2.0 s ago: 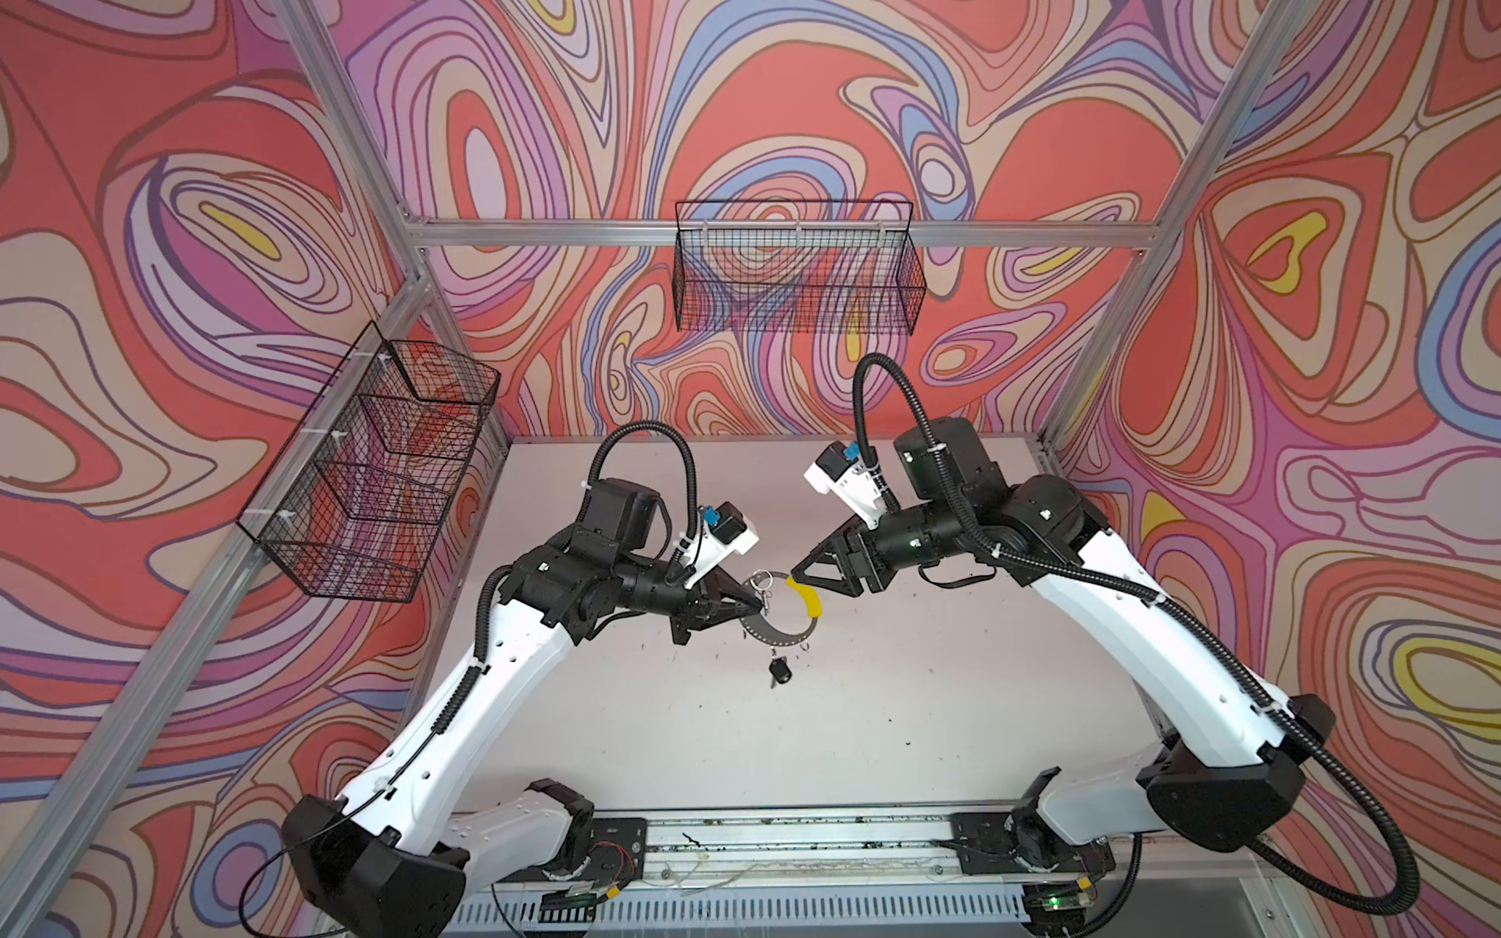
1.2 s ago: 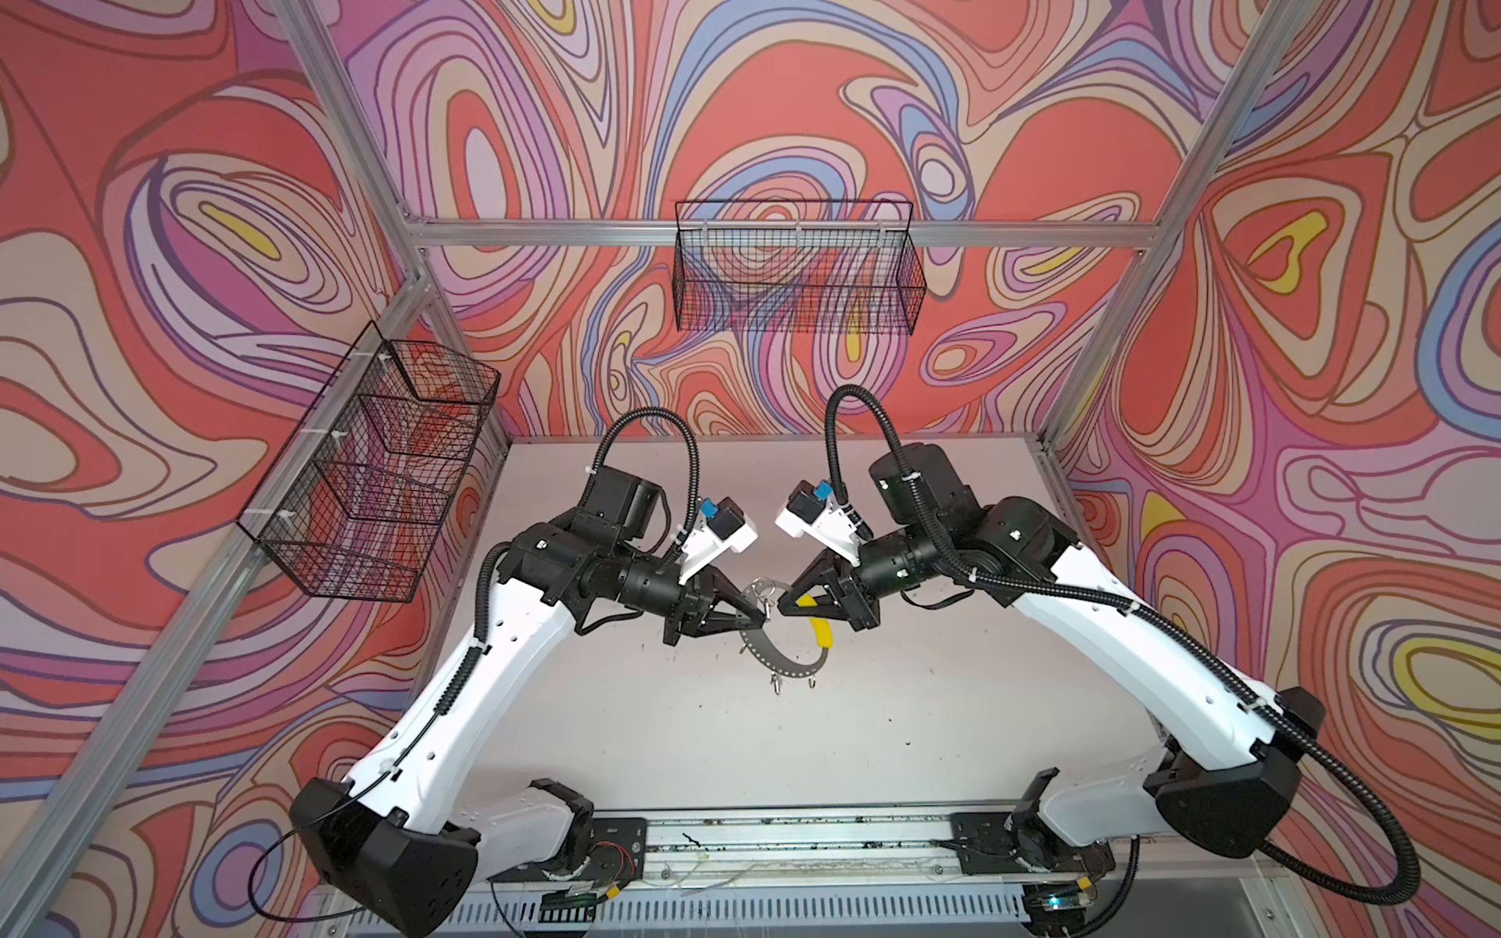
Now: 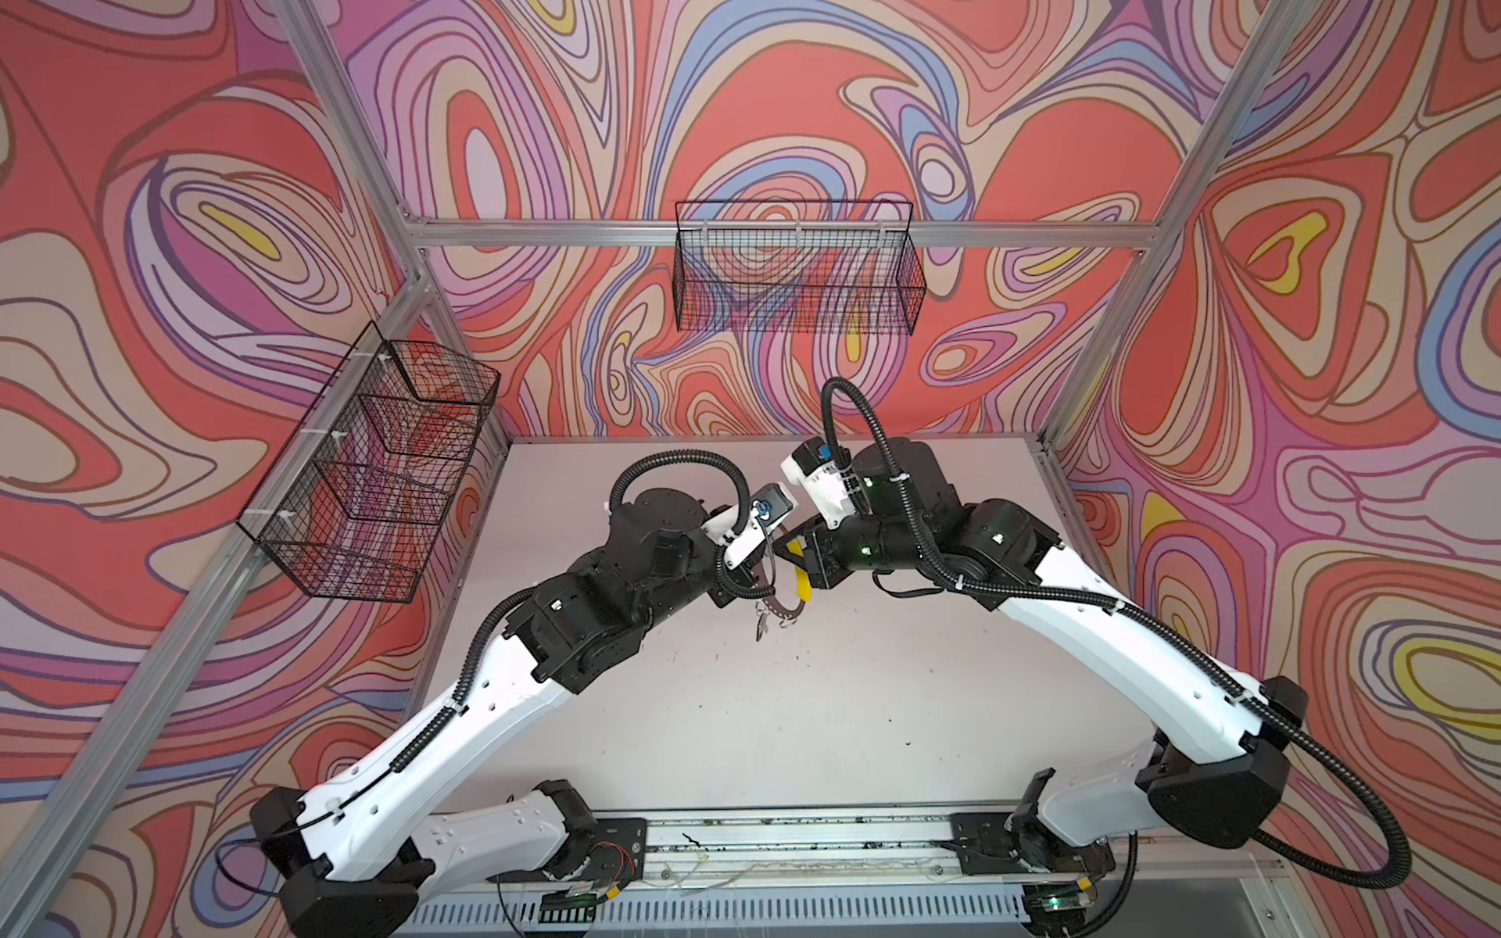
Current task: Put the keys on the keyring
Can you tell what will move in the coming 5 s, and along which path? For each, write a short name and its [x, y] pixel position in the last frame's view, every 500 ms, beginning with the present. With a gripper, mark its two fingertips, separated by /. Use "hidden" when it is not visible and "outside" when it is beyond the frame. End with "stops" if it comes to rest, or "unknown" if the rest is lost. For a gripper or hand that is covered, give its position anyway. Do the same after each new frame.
large metal keyring with yellow sleeve: [781, 577] [779, 576] [776, 574] [775, 572] [774, 570] [772, 568] [768, 560] stops
key with black tag: [760, 626] [759, 624] [757, 621] [755, 616] [754, 611] [754, 610] [748, 608] [743, 604] [727, 596] hidden hidden
robot's left gripper: [758, 514]/[770, 529] [762, 513]/[774, 530] [760, 511]/[771, 527] [761, 514]/[763, 517] [760, 507]/[770, 518] [756, 501]/[759, 504] [747, 499]/[748, 500] [748, 500]/[749, 500] [755, 500]/[755, 500] [753, 499]/[757, 501] [726, 493]/[754, 503]
robot's right gripper: [776, 547]/[776, 547] [775, 548]/[775, 548] [772, 547]/[773, 547] [771, 544]/[772, 544] [770, 542]/[770, 542] [768, 542]/[769, 542] [762, 540]/[763, 540] [750, 543]/[774, 518] [738, 527]/[749, 516] [746, 522]/[746, 522] [751, 517]/[752, 517]

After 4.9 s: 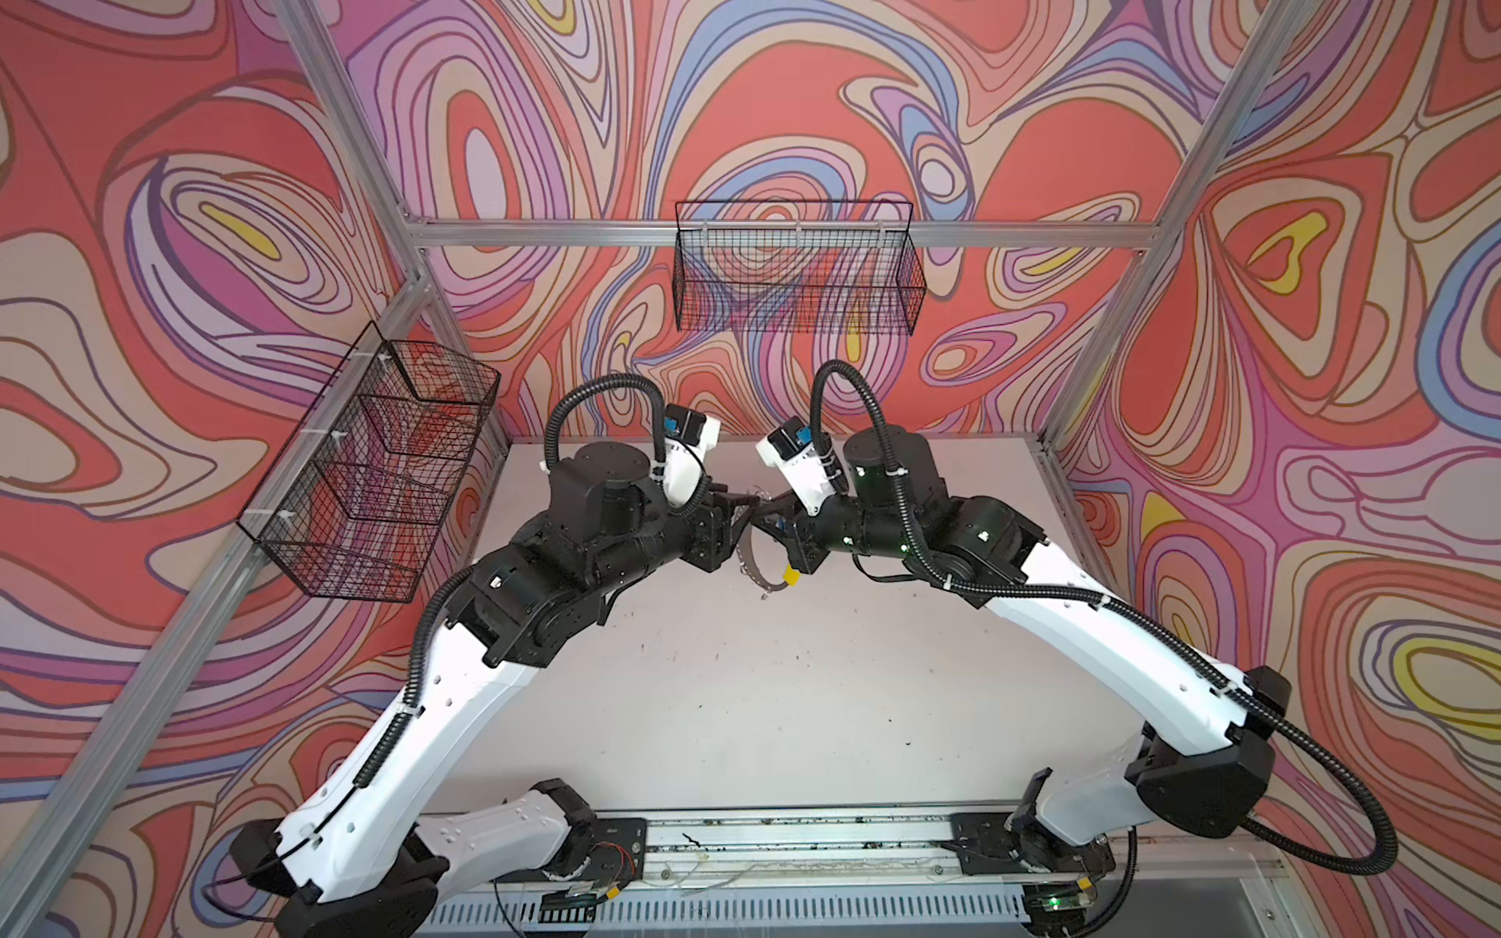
robot's left gripper: [729, 490]/[757, 501] [736, 502]/[759, 508] [745, 493]/[751, 494] [749, 493]/[749, 493] [728, 497]/[744, 498] [742, 494]/[756, 495] [753, 492]/[759, 492] [753, 489]/[759, 489] [751, 491]/[751, 491] [741, 514]/[741, 514] [722, 515]/[722, 515]
robot's right gripper: [752, 517]/[752, 516] [749, 519]/[749, 518] [746, 515]/[747, 515] [747, 517]/[748, 516] [754, 510]/[754, 509] [752, 512]/[753, 511] [750, 513]/[751, 513] [750, 513]/[751, 513] [750, 513]/[750, 513] [749, 526]/[749, 526] [741, 545]/[765, 517]

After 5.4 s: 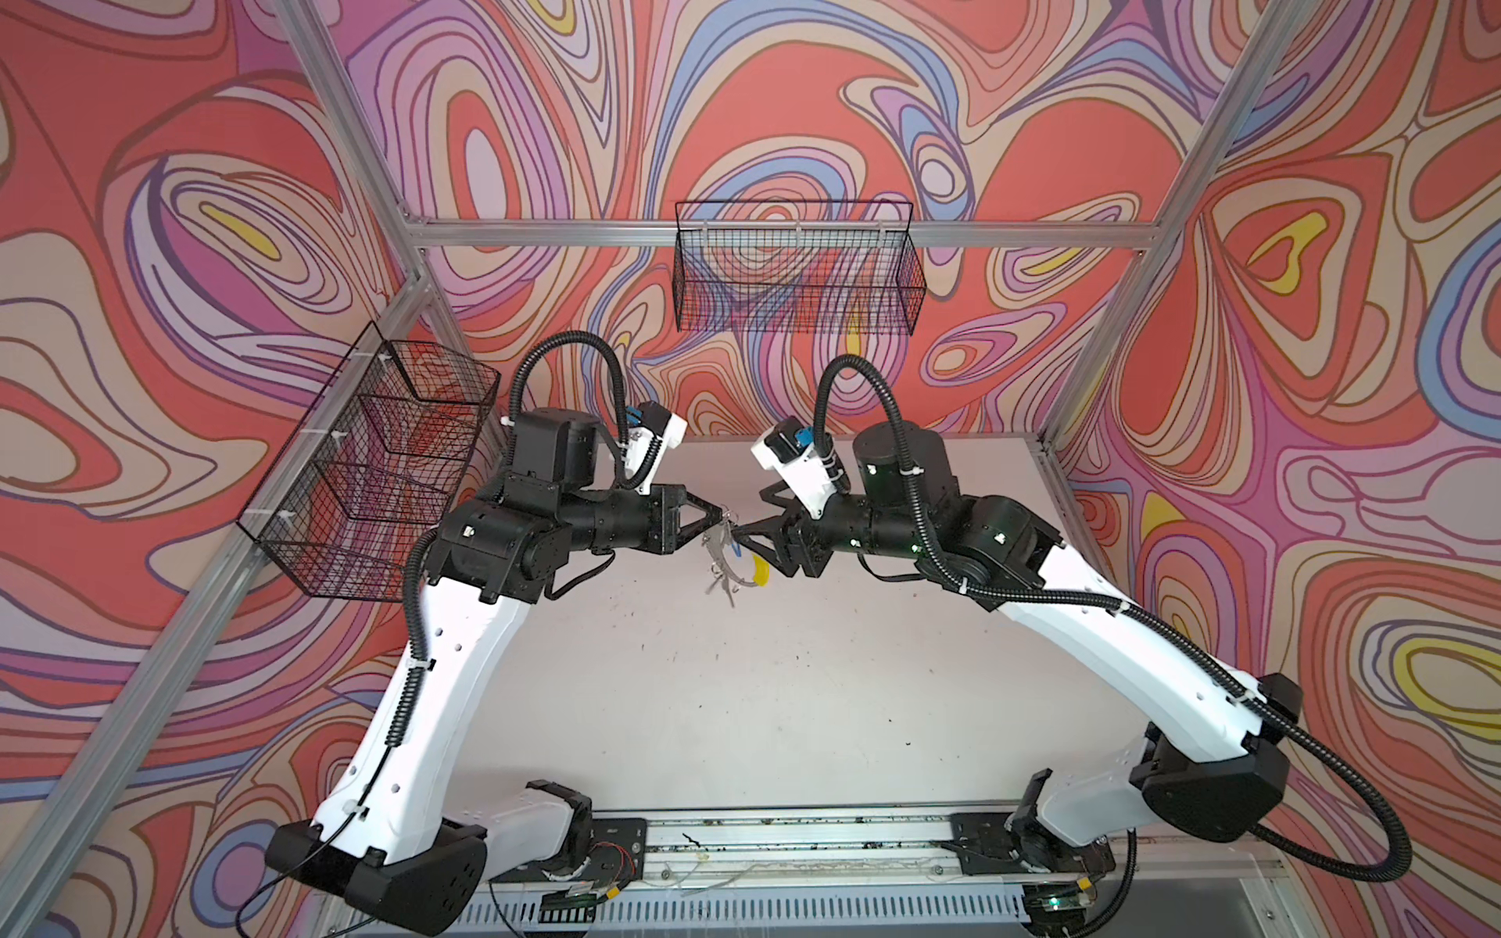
key with blue tag: [736, 546] hidden hidden hidden hidden hidden hidden hidden hidden [722, 577] [730, 570]
robot's left gripper: [719, 514]/[719, 514] [717, 516]/[717, 516] [716, 515]/[716, 515] [701, 506]/[720, 508] [713, 513]/[727, 516] [721, 504]/[732, 507] [728, 504]/[728, 504] [716, 511]/[716, 511] [720, 549]/[720, 549] stops
robot's right gripper: [734, 534]/[761, 499] [711, 548]/[735, 515] [722, 533]/[722, 532] [730, 530]/[731, 529] [730, 523]/[731, 523] [729, 523]/[731, 523] [730, 522]/[731, 522] [730, 518]/[730, 517] [748, 553]/[773, 521] [727, 565]/[750, 522] [710, 573]/[732, 538]

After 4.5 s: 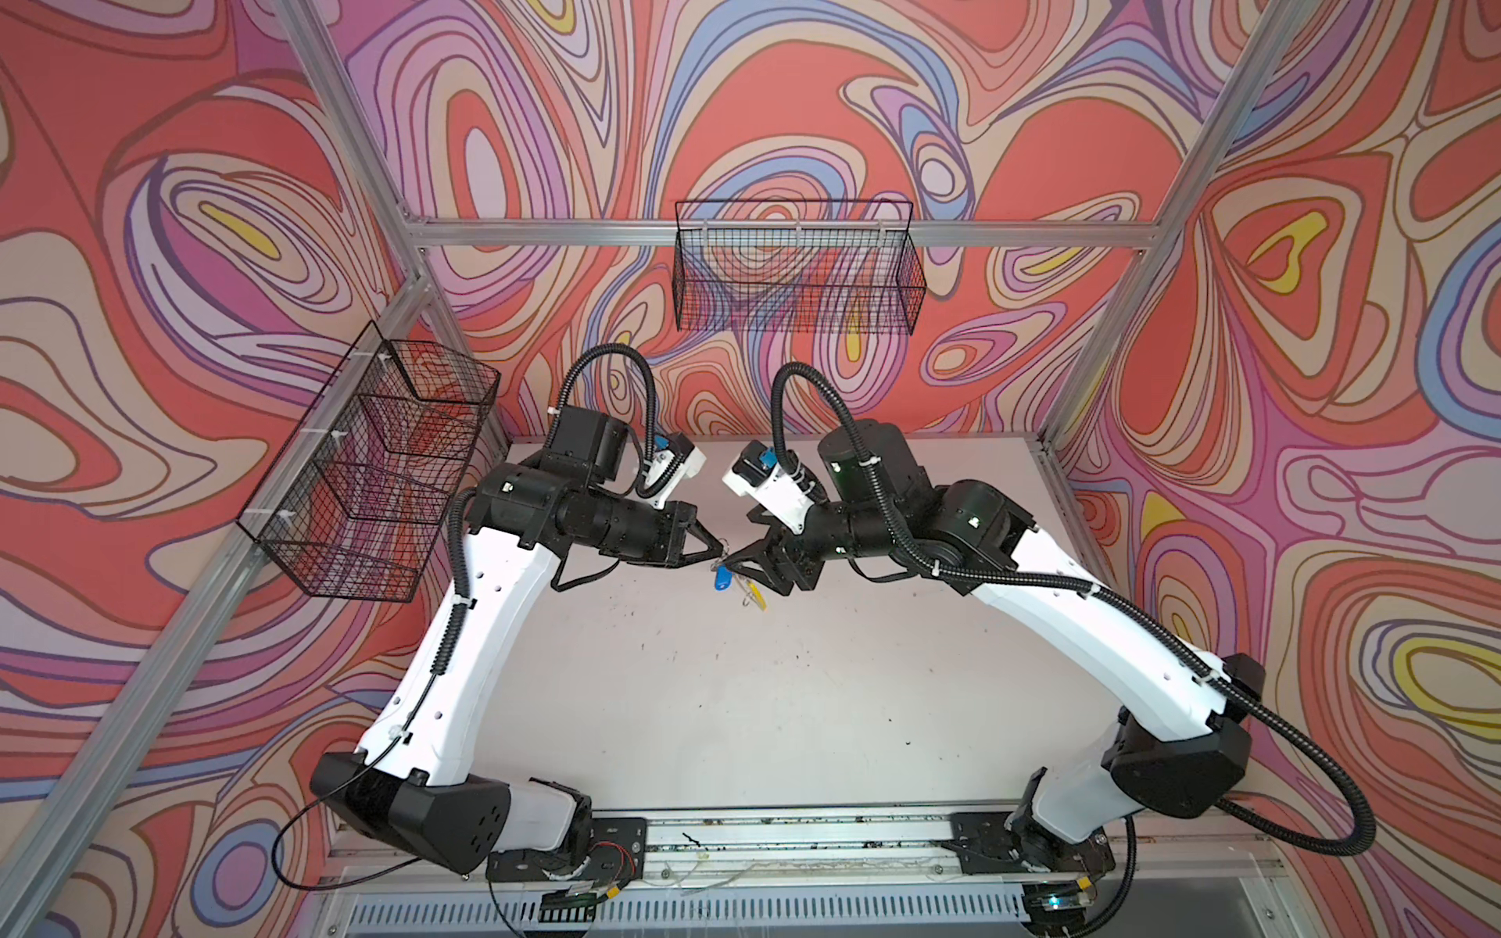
large metal keyring with yellow sleeve: [743, 575] [743, 572] [742, 569] [740, 565] [735, 558] [732, 558] [732, 557] [732, 553] [736, 557] [745, 581] [760, 605]
key with black tag: hidden hidden hidden [729, 593] [726, 599] [721, 597] [712, 590] [704, 589] [714, 586] [730, 621] [772, 647]
key with blue tag: [722, 577] [730, 570] [737, 563] [743, 555] [742, 543] [740, 541] [741, 539] [741, 539] [743, 539] [743, 556] hidden
robot's left gripper: [720, 551]/[720, 551] [720, 551]/[720, 551] [718, 545]/[718, 545] [704, 542]/[721, 544] [697, 524]/[714, 524] [717, 508]/[729, 505] [721, 505]/[728, 503] [722, 503]/[722, 503] [727, 519]/[736, 518] [674, 516]/[697, 520] [660, 574]/[689, 575]
robot's right gripper: [727, 565]/[750, 522] [710, 573]/[732, 538] [728, 555]/[730, 553] [730, 546]/[730, 545] [724, 537]/[724, 537] [725, 535]/[725, 535] [725, 533]/[725, 533] [725, 533]/[725, 533] [726, 530]/[726, 530] [734, 556]/[734, 556] [744, 607]/[744, 607]

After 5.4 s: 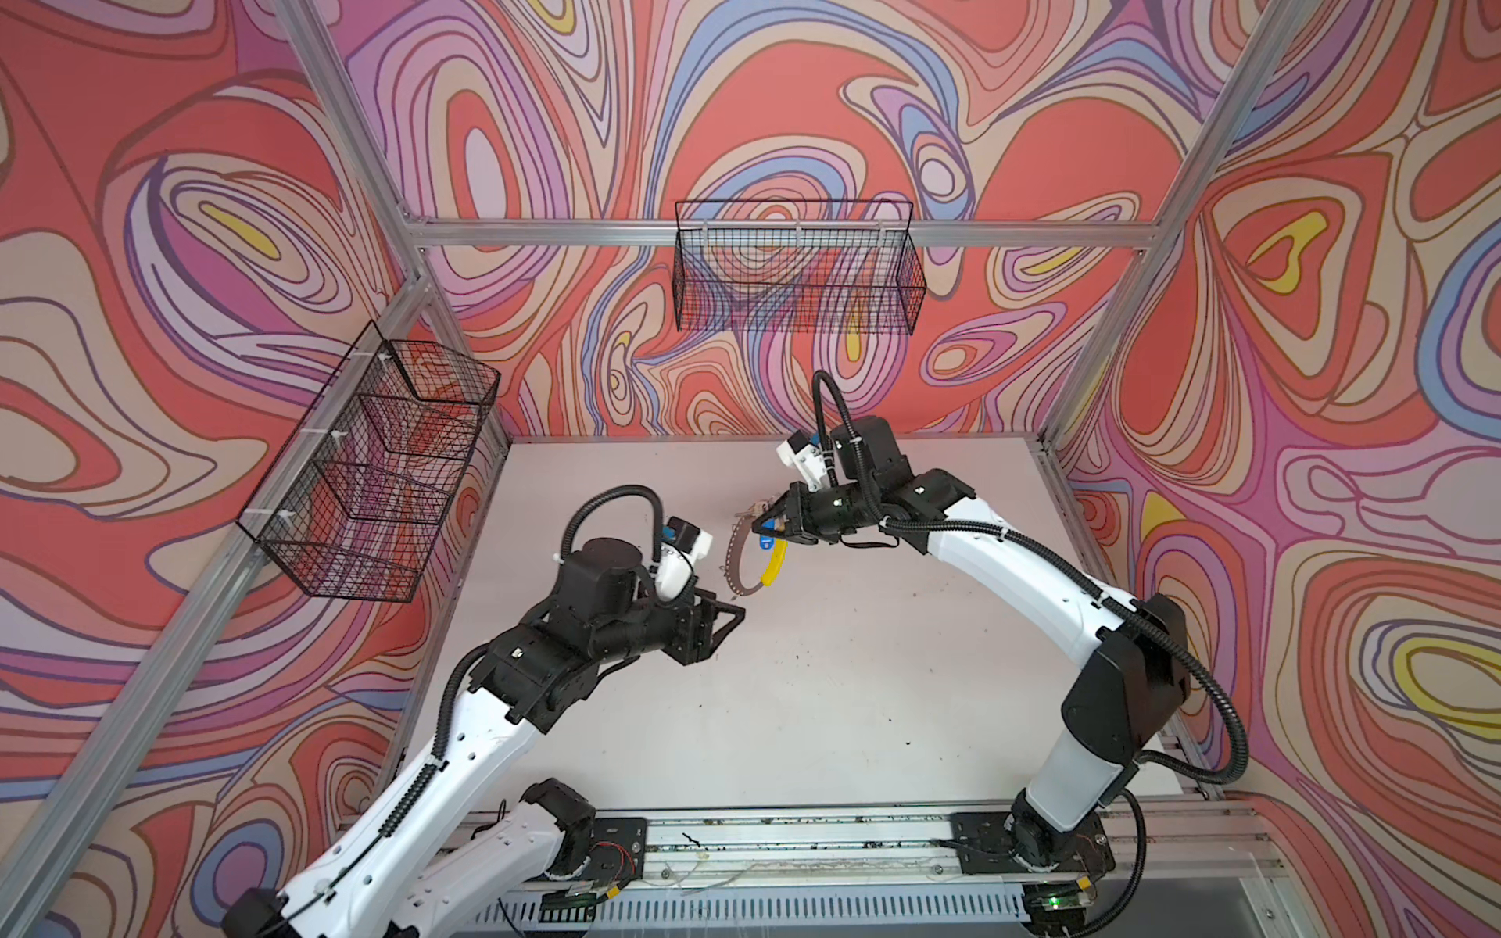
large metal keyring with yellow sleeve: [753, 553] [755, 570] [760, 564] [764, 564] [769, 569] [777, 590] [785, 612] [793, 620] [799, 622] [803, 617] [797, 595]
key with black tag: hidden hidden hidden hidden [745, 618] [753, 638] [760, 659] [765, 666] [769, 666] [770, 660] [765, 640]
key with blue tag: [767, 537] [774, 556] hidden hidden hidden hidden hidden hidden hidden [845, 634] [838, 621]
robot's left gripper: [715, 598]/[742, 613] [738, 579]/[766, 606] [750, 569]/[760, 579] [753, 570]/[755, 572] [762, 559]/[764, 560] [774, 585]/[776, 587] [779, 605]/[780, 607] [794, 629]/[795, 631] [800, 632]/[802, 634] [800, 616]/[801, 617] [794, 595]/[796, 596]
robot's right gripper: [753, 529]/[753, 529] [753, 547]/[753, 547] [750, 542]/[750, 542] [760, 521]/[776, 545] [820, 489]/[833, 501] [843, 492]/[862, 493] [848, 511]/[868, 509] [859, 492]/[908, 489] [887, 503]/[941, 494] [890, 500]/[945, 491] [875, 504]/[929, 496]

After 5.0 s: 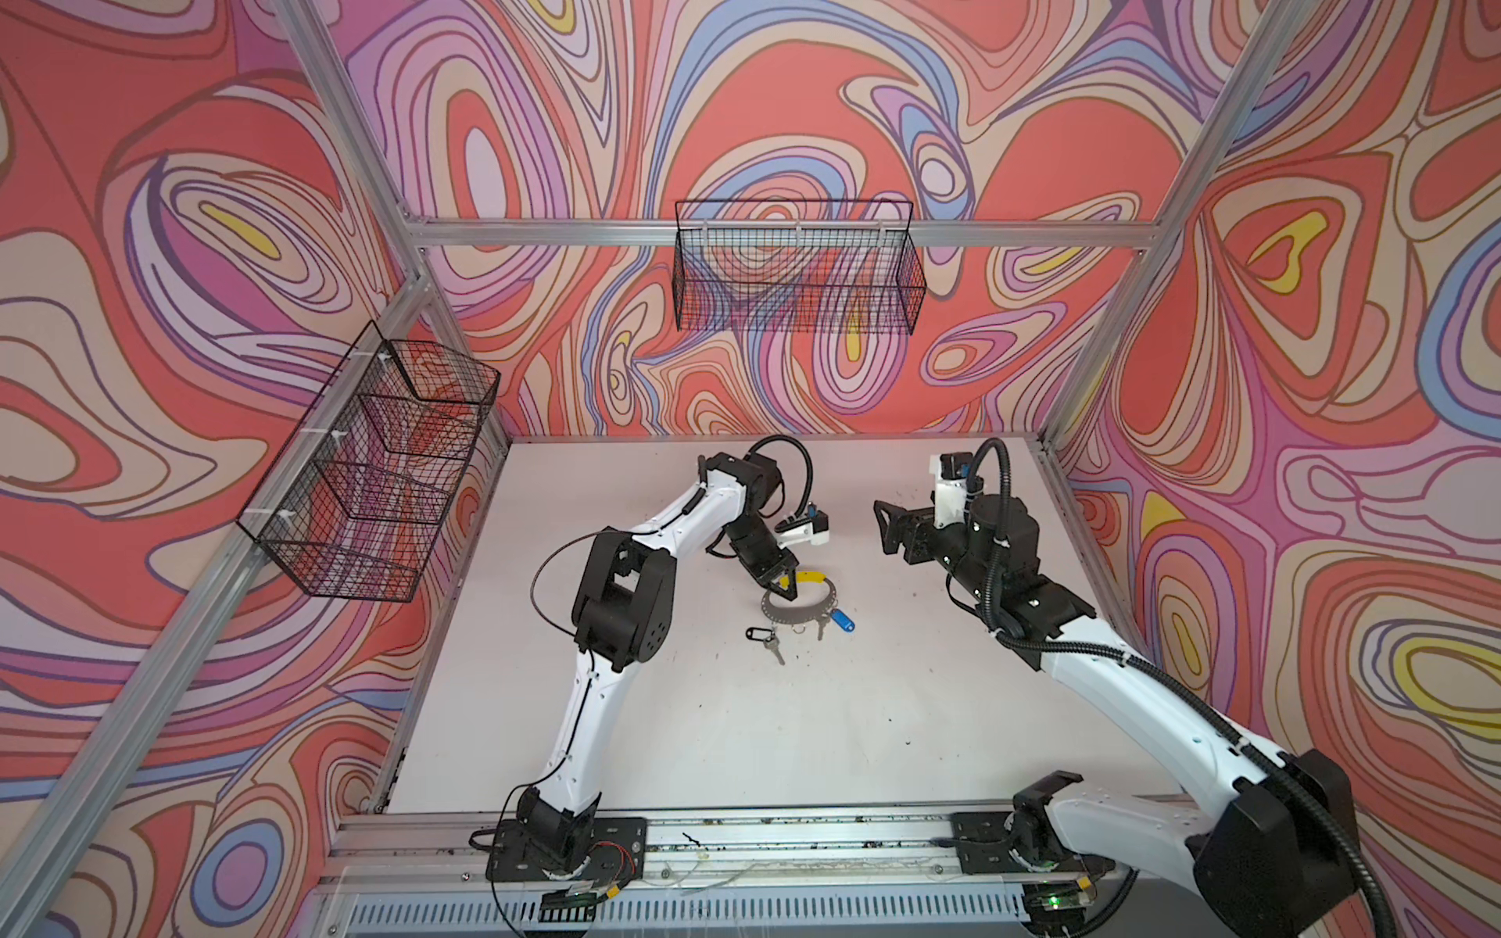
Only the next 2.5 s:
robot's left gripper: [794, 597]/[795, 598] [786, 584]/[790, 588] [744, 529]/[771, 551] [603, 518]/[665, 531] [574, 597]/[632, 599] [564, 566]/[620, 562]
robot's right gripper: [876, 505]/[930, 496] [860, 512]/[911, 503] [866, 496]/[919, 489] [944, 466]/[1008, 464] [943, 560]/[998, 564] [941, 544]/[996, 549]

